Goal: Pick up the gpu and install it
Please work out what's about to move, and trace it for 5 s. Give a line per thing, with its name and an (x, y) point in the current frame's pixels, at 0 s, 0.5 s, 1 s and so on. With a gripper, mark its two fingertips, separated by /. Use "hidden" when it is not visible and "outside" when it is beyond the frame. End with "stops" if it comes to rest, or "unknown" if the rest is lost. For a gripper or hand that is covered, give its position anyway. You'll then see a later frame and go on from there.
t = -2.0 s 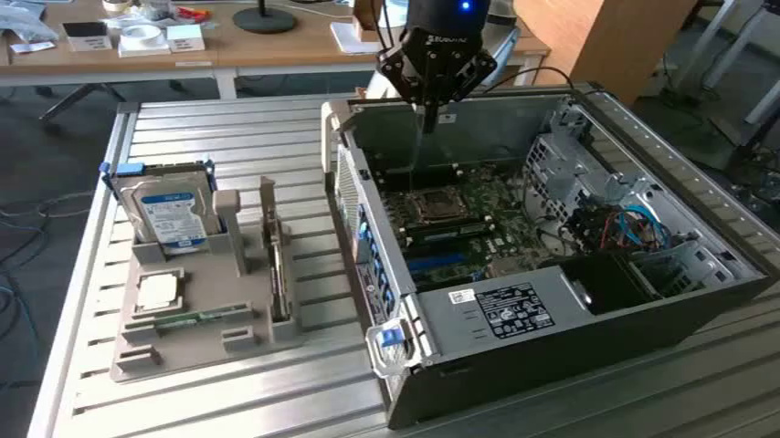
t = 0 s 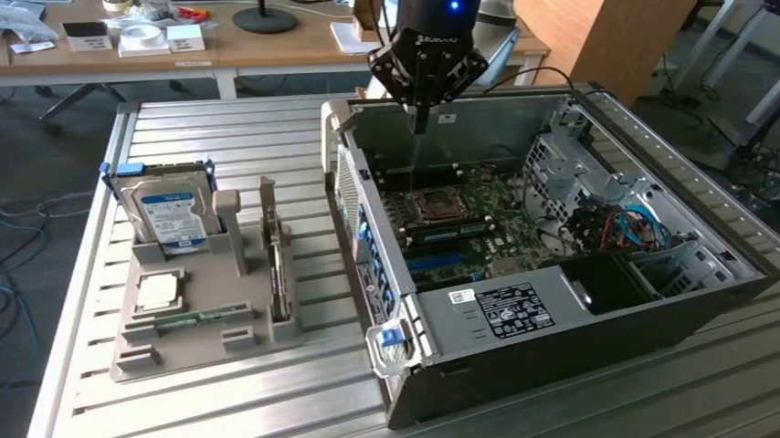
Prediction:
black two-finger gripper: (418, 133)/(424, 133) (414, 133)/(420, 133) (410, 133)/(416, 133) (406, 133)/(412, 133) (402, 134)/(408, 134) (399, 134)/(405, 134) (395, 134)/(402, 134) (392, 134)/(399, 134) (390, 134)/(396, 134) (387, 134)/(393, 134) (383, 135)/(389, 135)

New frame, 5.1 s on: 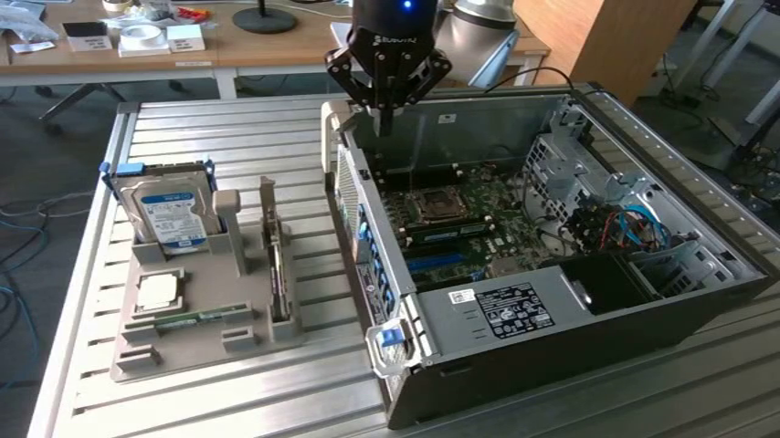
black two-finger gripper: (383, 135)/(389, 135) (378, 135)/(384, 135) (374, 135)/(380, 135) (369, 136)/(377, 136) (366, 137)/(373, 137) (362, 137)/(369, 137) (359, 137)/(365, 137) (354, 138)/(360, 138) (349, 139)/(355, 139) (343, 139)/(349, 139) (337, 139)/(343, 139)

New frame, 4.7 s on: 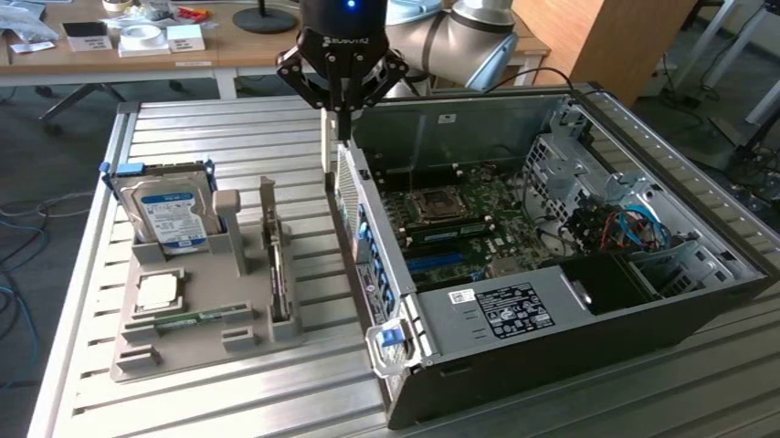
black two-finger gripper: (341, 139)/(347, 139) (334, 139)/(341, 139) (326, 140)/(334, 140) (318, 141)/(326, 141) (311, 141)/(318, 141) (303, 141)/(310, 141) (295, 142)/(302, 142) (288, 143)/(296, 143) (284, 144)/(291, 143) (279, 145)/(286, 143) (277, 145)/(284, 144)

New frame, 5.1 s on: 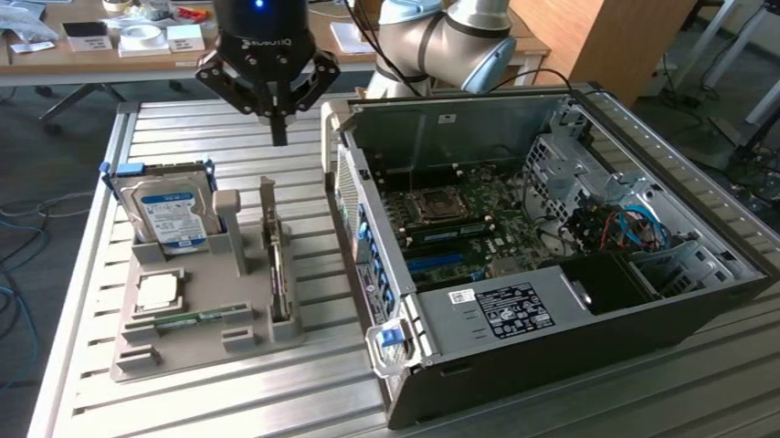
black two-finger gripper: (277, 145)/(284, 144) (273, 145)/(280, 145) (268, 146)/(275, 145) (264, 146)/(271, 145) (260, 147)/(267, 146) (256, 147)/(264, 146) (255, 149)/(263, 148) (255, 152)/(263, 151) (255, 157)/(262, 156) (255, 163)/(262, 161) (254, 168)/(262, 166)

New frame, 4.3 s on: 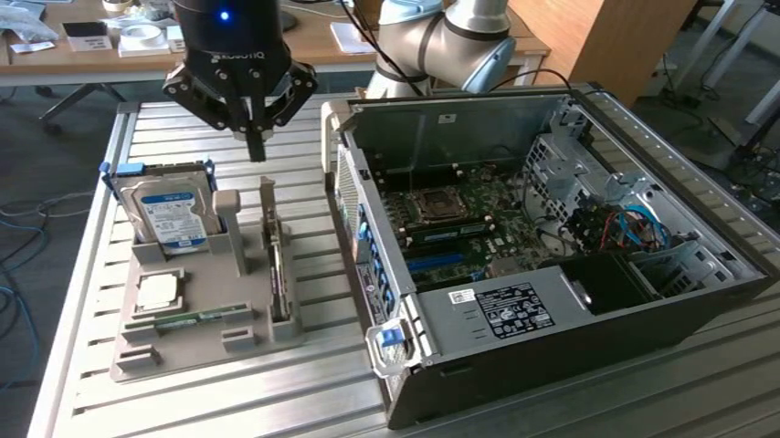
black two-finger gripper: (255, 161)/(262, 159) (254, 166)/(262, 164) (254, 171)/(262, 170) (254, 176)/(262, 175) (254, 181)/(262, 180) (253, 184)/(261, 183) (252, 186)/(261, 185) (252, 187)/(261, 186) (252, 187)/(261, 186) (251, 187)/(262, 186) (246, 188)/(267, 185)

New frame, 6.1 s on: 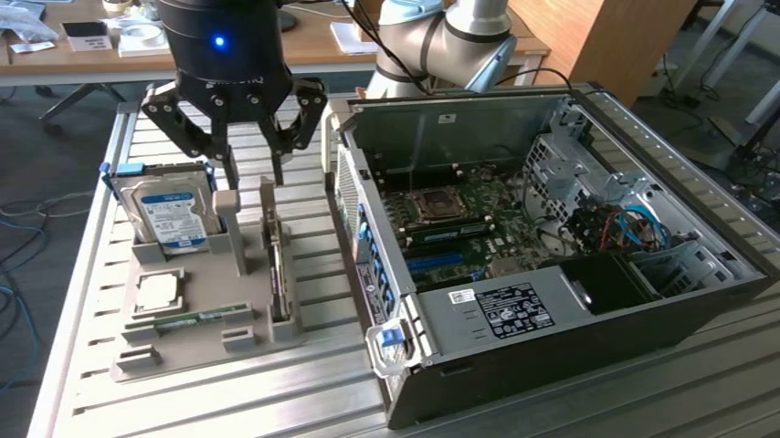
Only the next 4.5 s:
black two-finger gripper: (234, 189)/(279, 184) (234, 191)/(279, 186) (235, 194)/(280, 190) (237, 197)/(281, 193) (237, 201)/(281, 196) (238, 202)/(282, 198) stops

